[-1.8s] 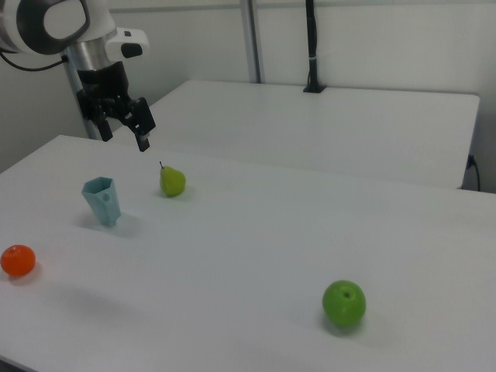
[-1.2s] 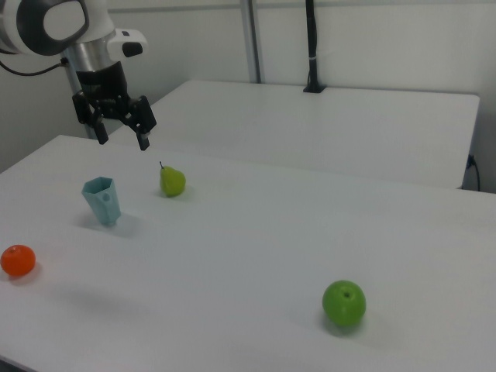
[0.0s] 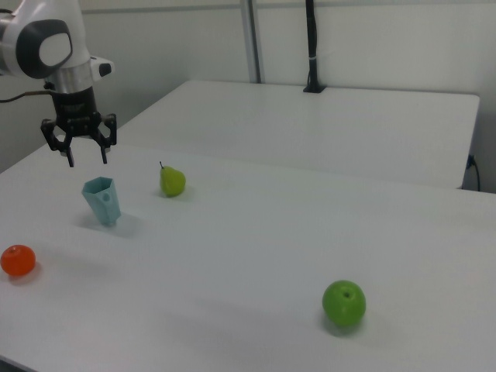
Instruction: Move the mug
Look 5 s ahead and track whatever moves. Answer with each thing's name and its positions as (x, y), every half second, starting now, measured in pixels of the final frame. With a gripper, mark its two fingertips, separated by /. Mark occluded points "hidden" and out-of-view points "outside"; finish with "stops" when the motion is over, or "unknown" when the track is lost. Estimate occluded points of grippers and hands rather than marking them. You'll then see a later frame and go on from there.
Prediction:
light blue hexagonal mug: (102, 201) (102, 201) (102, 201) (103, 201) (103, 201) (104, 201) (105, 201) (105, 195) (104, 182) (103, 170) (107, 153)
gripper: (108, 163)/(78, 167) (119, 176)/(92, 182) (121, 187)/(96, 195) (119, 198)/(96, 206) (120, 203)/(105, 208) (121, 206)/(107, 210) (123, 210)/(110, 215) (121, 211)/(113, 214) (122, 206)/(114, 208) (119, 189)/(111, 191) (112, 162)/(102, 164)

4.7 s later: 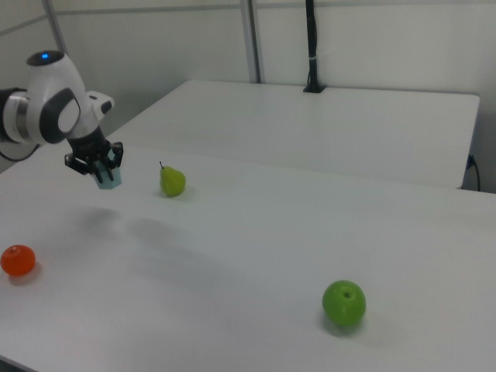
light blue hexagonal mug: (103, 165) (110, 146) (134, 168) (161, 198) (185, 228) (198, 255) stops
gripper: (115, 179)/(106, 181) (116, 157)/(106, 159) (131, 165)/(121, 166) (169, 206)/(158, 204) (187, 255)/(177, 254) (203, 273)/(193, 272) (205, 274)/(194, 273) (206, 283)/(173, 278) (178, 234)/(142, 226) (149, 168)/(117, 160) (160, 143)/(125, 136)

